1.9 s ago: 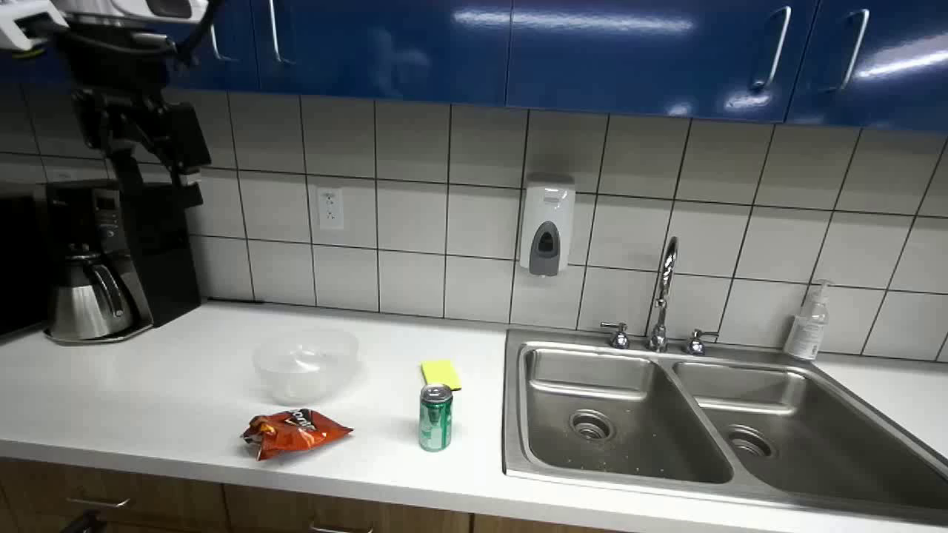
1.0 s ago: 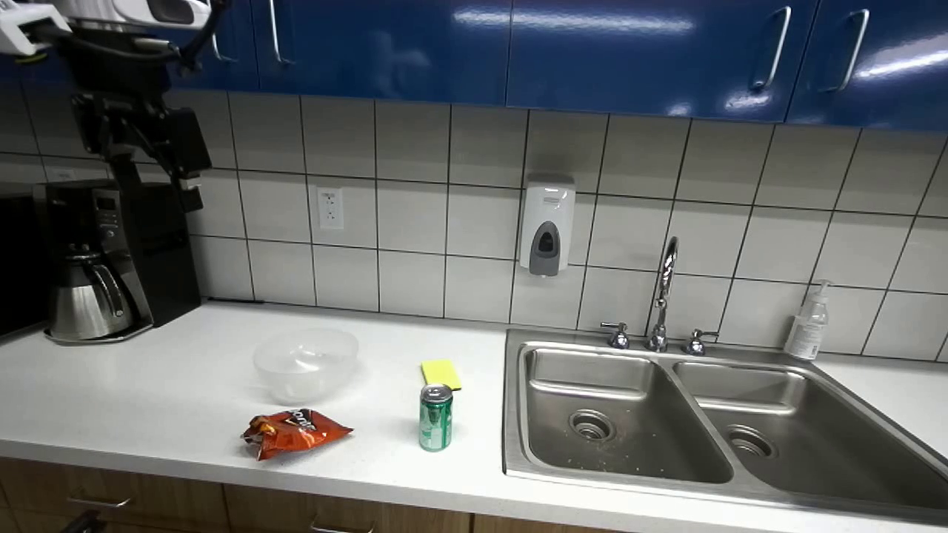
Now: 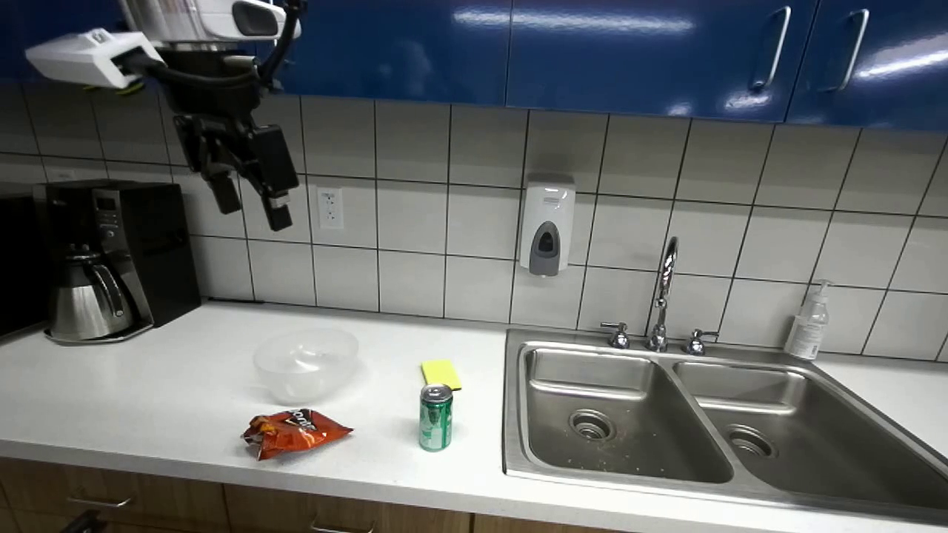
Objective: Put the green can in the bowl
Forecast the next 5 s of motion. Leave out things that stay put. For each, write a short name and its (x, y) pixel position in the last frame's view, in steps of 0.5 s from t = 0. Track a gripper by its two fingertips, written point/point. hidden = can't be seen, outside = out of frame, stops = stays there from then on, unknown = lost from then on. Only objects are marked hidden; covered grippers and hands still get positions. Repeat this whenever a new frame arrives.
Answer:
gripper: (283, 225)/(232, 212) (359, 234)/(311, 213) (394, 280)/(348, 255) (413, 313)/(370, 289) (429, 338)/(389, 314) (437, 349)/(398, 325) (436, 352)/(397, 327) (435, 368)/(398, 342) (449, 371)/(414, 346) (460, 377)/(426, 352) (465, 390)/(432, 367)

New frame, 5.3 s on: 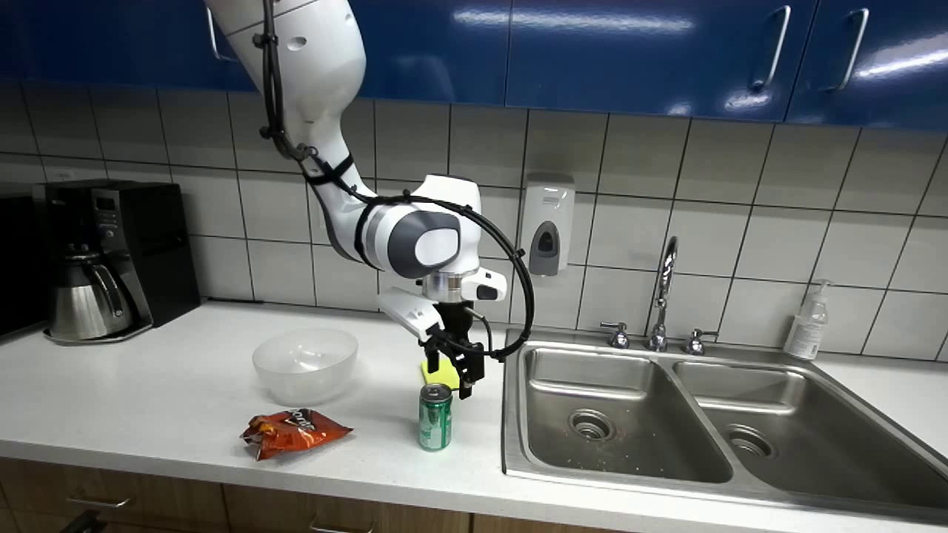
green soda can: (436, 417) (436, 417) (436, 417) (436, 418) (436, 419) (435, 412) (432, 391) (430, 370) (414, 354) (396, 340) (371, 328)
gripper: (466, 396)/(433, 374) (458, 404)/(426, 383) (454, 413)/(422, 391) (455, 418)/(423, 395) (446, 428)/(424, 412) (445, 428)/(424, 412) (444, 407)/(422, 393) (441, 378)/(418, 367) (430, 359)/(406, 350) (409, 346)/(384, 338) (383, 331)/(358, 326)

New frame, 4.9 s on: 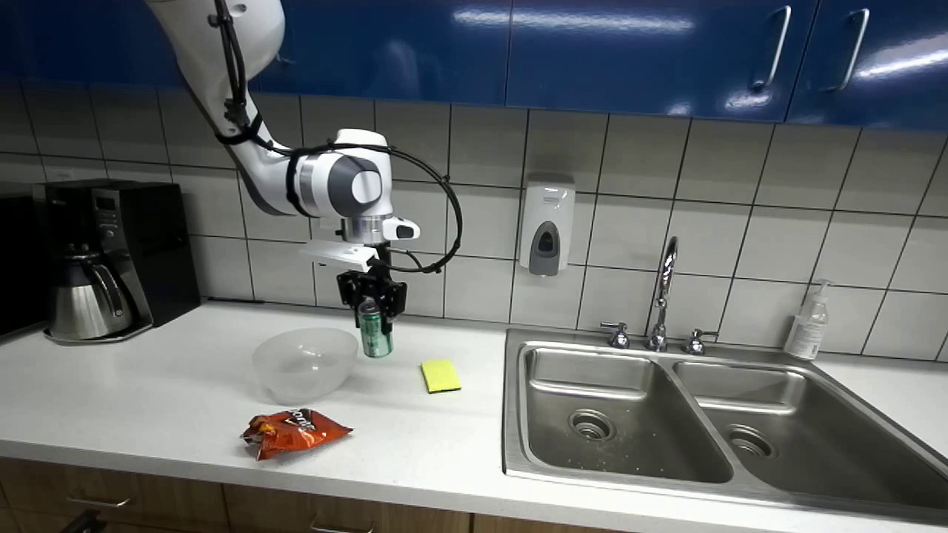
green soda can: (375, 329) (348, 323) (335, 328) (326, 337) (319, 347) (320, 359) stops
gripper: (387, 333)/(362, 328) (361, 325)/(334, 321) (341, 327)/(313, 323) (331, 338)/(302, 336) (334, 348)/(305, 347) (335, 359)/(307, 358) (338, 365)/(310, 364) (346, 361)/(305, 359) (349, 351)/(307, 350) (367, 327)/(326, 326) (392, 312)/(350, 309)

